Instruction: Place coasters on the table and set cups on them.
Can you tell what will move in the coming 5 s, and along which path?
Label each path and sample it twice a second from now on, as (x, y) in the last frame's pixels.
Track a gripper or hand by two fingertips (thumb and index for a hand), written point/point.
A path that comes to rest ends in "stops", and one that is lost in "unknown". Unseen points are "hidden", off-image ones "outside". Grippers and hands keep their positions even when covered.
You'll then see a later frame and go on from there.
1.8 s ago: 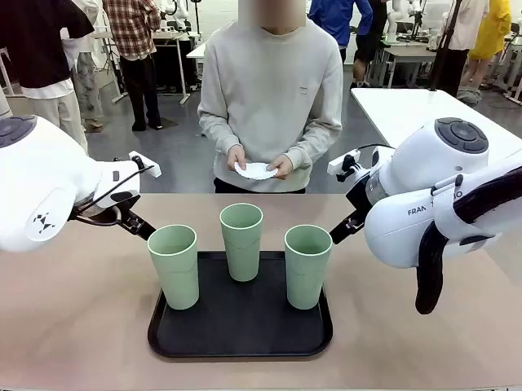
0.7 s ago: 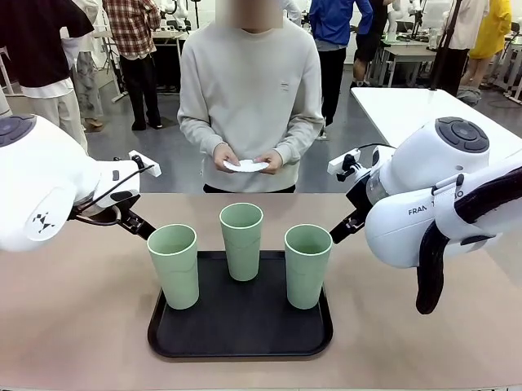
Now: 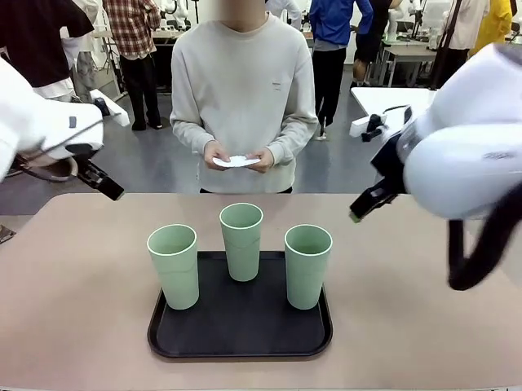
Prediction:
white round coaster: (229, 162) (233, 162) (232, 161) (233, 159) (234, 161) (235, 162) (236, 165) (237, 171) (237, 191) (236, 215) (236, 220)
stack of white coasters: (241, 161) (245, 161) (244, 161) (245, 159) (245, 160) (246, 162) (248, 164) (252, 162) (254, 159) (255, 155) (246, 159)
hand on the left: (229, 160)/(225, 169) (232, 160)/(228, 169) (232, 160)/(228, 168) (232, 158)/(230, 166) (234, 160)/(230, 168) (235, 161)/(230, 169) (232, 163)/(228, 171) (224, 172)/(225, 177) (223, 188)/(223, 194) (225, 207)/(221, 214) (228, 170)/(231, 180)
hand on the right: (246, 157)/(248, 167) (247, 160)/(252, 168) (245, 159)/(251, 167) (246, 159)/(249, 165) (248, 160)/(251, 167) (249, 160)/(253, 168) (250, 162)/(254, 169) (257, 161)/(258, 167) (259, 158)/(260, 164) (260, 154)/(261, 160) (251, 156)/(253, 164)
robot's left gripper: (120, 198)/(91, 175) (106, 221)/(76, 201) (123, 203)/(98, 196) (91, 161)/(86, 188) (10, 195)/(3, 227) outside outside stops
robot's right gripper: (385, 201)/(354, 218) (448, 221)/(414, 247) (428, 213)/(395, 219) (481, 210)/(466, 175) (520, 252)/(505, 213) outside stops

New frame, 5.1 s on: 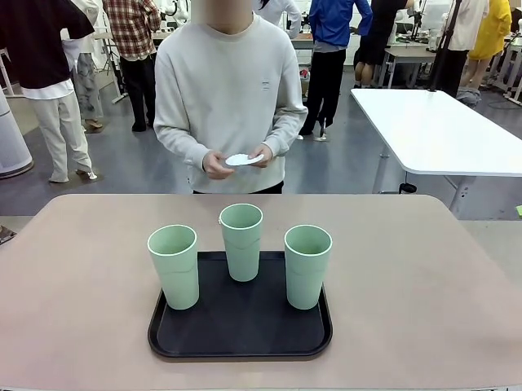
stack of white coasters: (244, 160) (231, 163) (230, 163) (238, 162) (245, 162) (248, 161) (251, 160) stops
hand on the left: (228, 160)/(233, 170) (223, 162)/(221, 169) (223, 162)/(221, 169) (229, 160)/(228, 168) (235, 159)/(235, 167) (238, 159)/(238, 167) (241, 159)/(240, 166) stops
hand on the right: (249, 157)/(251, 165) (234, 160)/(238, 168) (235, 160)/(239, 168) (243, 159)/(247, 167) (251, 159)/(254, 167) (254, 159)/(257, 166) (257, 159)/(260, 166) stops
robot's right gripper: outside/(520, 215) outside/(520, 215) outside/(520, 215) outside/(520, 215) outside/(503, 182) (444, 170)/(433, 182) (405, 187)/(399, 209) (403, 182)/(400, 206) (369, 198)/(375, 229) (360, 228)/(370, 258) (364, 233)/(375, 262)

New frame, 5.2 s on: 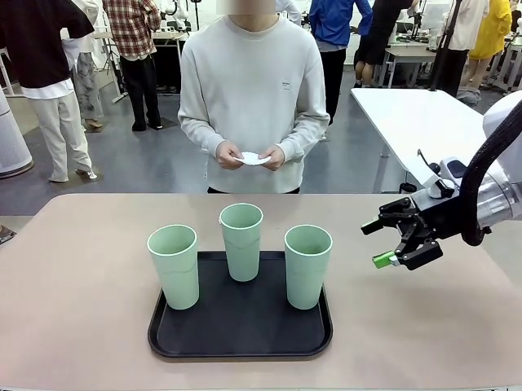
light green plastic cup: (307, 266) (307, 266) (307, 266) (307, 266) (307, 266) (307, 266) (307, 266) (311, 258) (317, 243) (330, 209) (352, 143)
robot's right gripper: (363, 233)/(374, 263) (341, 225)/(349, 255) (324, 236)/(335, 266) (322, 245)/(333, 274) (314, 252)/(327, 280) (309, 255)/(323, 283) (301, 260)/(315, 288) (294, 272)/(300, 282) (296, 268)/(302, 281) (327, 189)/(338, 213) (337, 148)/(347, 167)

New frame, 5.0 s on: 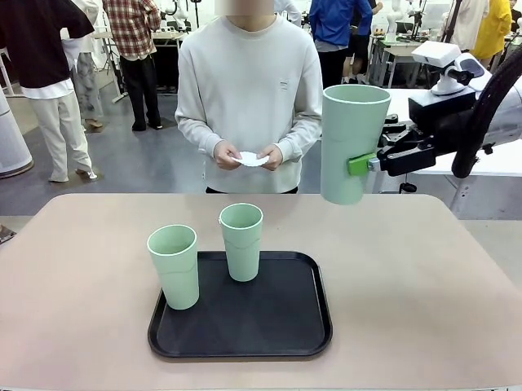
light green plastic cup: (352, 143) (342, 131) (310, 100) (300, 102) (302, 101) (278, 116) (248, 139) (239, 153) (235, 160) (234, 164) (234, 172)
robot's right gripper: (337, 148)/(347, 167) (329, 133)/(338, 148) (302, 104)/(309, 113) (293, 107)/(298, 117) (295, 106)/(301, 116) (270, 119)/(278, 129) (239, 142)/(248, 152) (231, 162)/(241, 171) (230, 164)/(239, 173) (229, 165)/(237, 174) (230, 173)/(236, 185)

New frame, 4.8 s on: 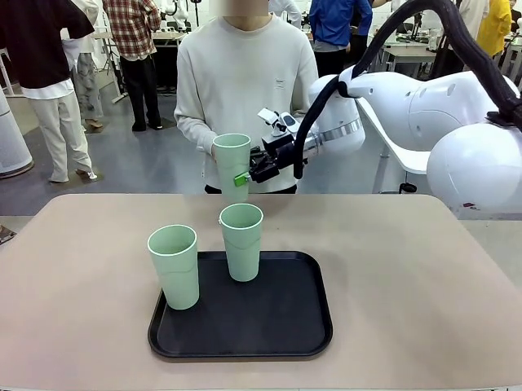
light green plastic cup: (233, 169) (236, 178) (237, 186) (235, 189) (234, 192) stops
robot's right gripper: (229, 170)/(235, 181) (232, 178)/(238, 191) (233, 186)/(238, 199) (229, 188)/(234, 200) (227, 192)/(233, 204) (229, 192)/(234, 205) (229, 193)/(235, 206) (230, 195)/(235, 207) (231, 194)/(238, 209) stops

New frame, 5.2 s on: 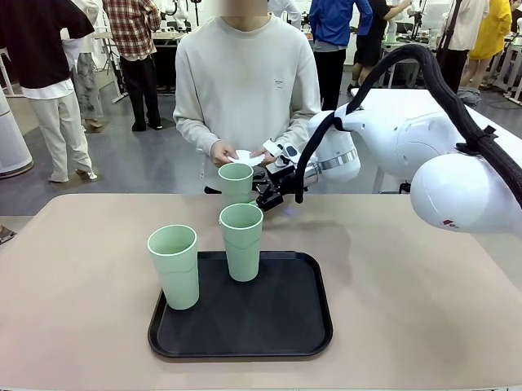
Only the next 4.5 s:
robot's right gripper: (235, 194)/(243, 208) (238, 193)/(247, 208) (239, 193)/(248, 208) (246, 190)/(254, 205) (262, 183)/(266, 195) (305, 171)/(300, 175) (322, 175)/(309, 169) (339, 189)/(318, 178) (375, 200)/(340, 190) (395, 208)/(352, 199)

